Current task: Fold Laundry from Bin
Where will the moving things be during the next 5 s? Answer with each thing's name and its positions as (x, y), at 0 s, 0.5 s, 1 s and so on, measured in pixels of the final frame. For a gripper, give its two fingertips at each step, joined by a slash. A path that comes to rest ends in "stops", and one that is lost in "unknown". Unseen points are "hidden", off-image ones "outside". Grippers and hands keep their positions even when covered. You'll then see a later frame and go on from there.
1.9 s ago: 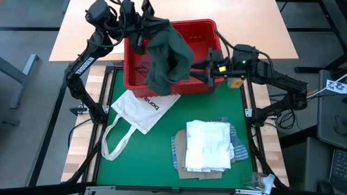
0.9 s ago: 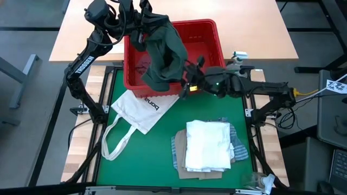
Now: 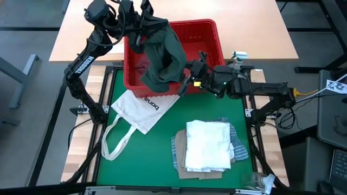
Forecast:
dark green button-up shirt: (164, 57) (163, 57) (152, 59) (167, 98) (177, 93) (183, 75) (187, 61) (185, 64) (183, 66) (183, 66) (187, 67)
robot's left gripper: (166, 22)/(166, 22) (166, 22)/(166, 22) (137, 13)/(137, 13) (84, 26)/(84, 26) (96, 73)/(96, 73) (125, 56)/(125, 56) (157, 49)/(155, 55) (176, 75)/(175, 80) (174, 77)/(172, 82) (168, 86)/(165, 91) (178, 81)/(177, 86)
robot's right gripper: (171, 67)/(175, 60) (170, 64)/(173, 61) (175, 64)/(176, 63) (182, 77)/(181, 76) (178, 80)/(178, 80) (189, 48)/(189, 47) (203, 22)/(203, 22) (200, 25)/(200, 24) (195, 29)/(195, 29) stops

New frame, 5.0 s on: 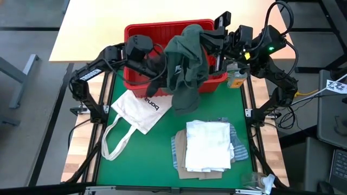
dark green button-up shirt: (187, 67) (186, 66) (186, 66) (178, 65) (158, 77) (140, 92) (120, 101) (116, 104) (115, 105) (133, 133) (162, 135)
robot's left gripper: (178, 81)/(177, 86) (182, 74)/(181, 79) (187, 74)/(186, 79) (177, 72)/(177, 72) (125, 45)/(125, 45) (102, 40)/(102, 40) (85, 45)/(85, 45) (97, 63)/(97, 63) (94, 50)/(94, 50) (113, 69)/(113, 69) (162, 82)/(162, 82)
robot's right gripper: (196, 29)/(196, 29) (196, 29)/(196, 29) (196, 29)/(196, 29) (196, 36)/(196, 35) (192, 70)/(192, 70) (179, 98)/(179, 98) (151, 125)/(150, 124) (142, 145)/(142, 144) (140, 147)/(140, 147) (151, 172)/(151, 172) (176, 143)/(176, 143)

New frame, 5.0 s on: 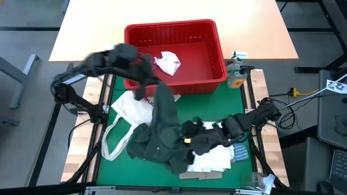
dark green button-up shirt: (162, 135) (168, 136) (175, 135) (177, 133) (178, 132) (178, 131) (178, 129) (178, 131) stops
robot's left gripper: (162, 82)/(162, 82) (193, 93)/(193, 93) (198, 95)/(198, 95) (202, 89)/(202, 91) (203, 86)/(203, 90) (197, 80)/(197, 85) (196, 76)/(196, 80) (193, 78)/(194, 84) (190, 83)/(191, 89) (170, 117)/(170, 122) (158, 138)/(157, 143)
robot's right gripper: (176, 143)/(176, 143) (200, 131)/(200, 130) (211, 123)/(211, 123) (222, 117)/(222, 117) (223, 118)/(223, 117) (223, 122)/(225, 117) (224, 123)/(225, 119) (224, 124)/(225, 119) (223, 121)/(224, 116) (214, 124)/(214, 119) (211, 134)/(209, 129)

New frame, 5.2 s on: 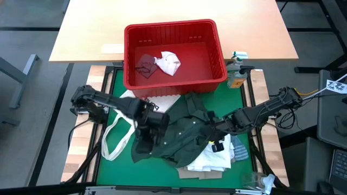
robot's left gripper: (153, 144)/(152, 149) (154, 151)/(154, 158) (157, 156)/(157, 163) (157, 155)/(157, 162) (158, 156)/(158, 163) (161, 157)/(161, 164) (158, 167)/(158, 174) (164, 164)/(164, 171) (168, 156)/(169, 162) (162, 160)/(162, 160) (154, 161)/(154, 161)
robot's right gripper: (204, 137)/(203, 132) (201, 148)/(199, 142) (199, 150)/(196, 145) (198, 149)/(195, 145) (201, 151)/(198, 147) (202, 153)/(200, 151) (203, 158)/(203, 158) stops

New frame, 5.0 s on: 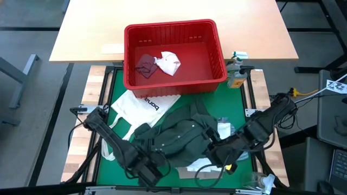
dark green button-up shirt: (176, 136) (178, 139) (180, 141) (182, 143) (184, 145) stops
robot's left gripper: (154, 161)/(154, 161) (161, 169)/(161, 169) (168, 190)/(168, 190) (168, 187)/(168, 192) (162, 177)/(162, 183) (160, 172)/(160, 177) (160, 150)/(159, 153) (144, 118)/(145, 121) (144, 127)/(145, 129) (150, 132)/(151, 135) (150, 133)/(152, 138)
robot's right gripper: (205, 158)/(205, 157) (214, 162)/(214, 161) (225, 173)/(224, 172) (228, 179)/(227, 177) (233, 184)/(230, 177) (232, 171)/(230, 164) (222, 156)/(219, 149) (220, 137)/(217, 131) (210, 123)/(208, 117) stops

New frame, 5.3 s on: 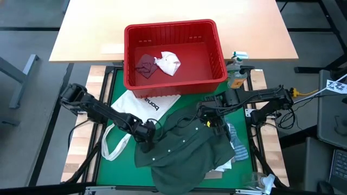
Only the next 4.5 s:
dark green button-up shirt: (184, 146) (184, 146) (182, 145) (179, 142) (177, 140) stops
robot's left gripper: (148, 138)/(151, 143) (149, 137)/(150, 141) (143, 129)/(143, 129) (134, 104)/(134, 104) (126, 100)/(127, 101) (126, 99)/(128, 102) (125, 103)/(128, 106) (125, 104)/(128, 108) (128, 105)/(130, 108) (128, 108)/(131, 112)
robot's right gripper: (210, 124)/(208, 118) (209, 124)/(207, 118) (208, 124)/(206, 118) (208, 124)/(206, 118) (210, 124)/(208, 118) (212, 124)/(210, 117) (222, 119)/(221, 112) (215, 109)/(217, 104) (214, 113)/(217, 109) (221, 106)/(221, 105)

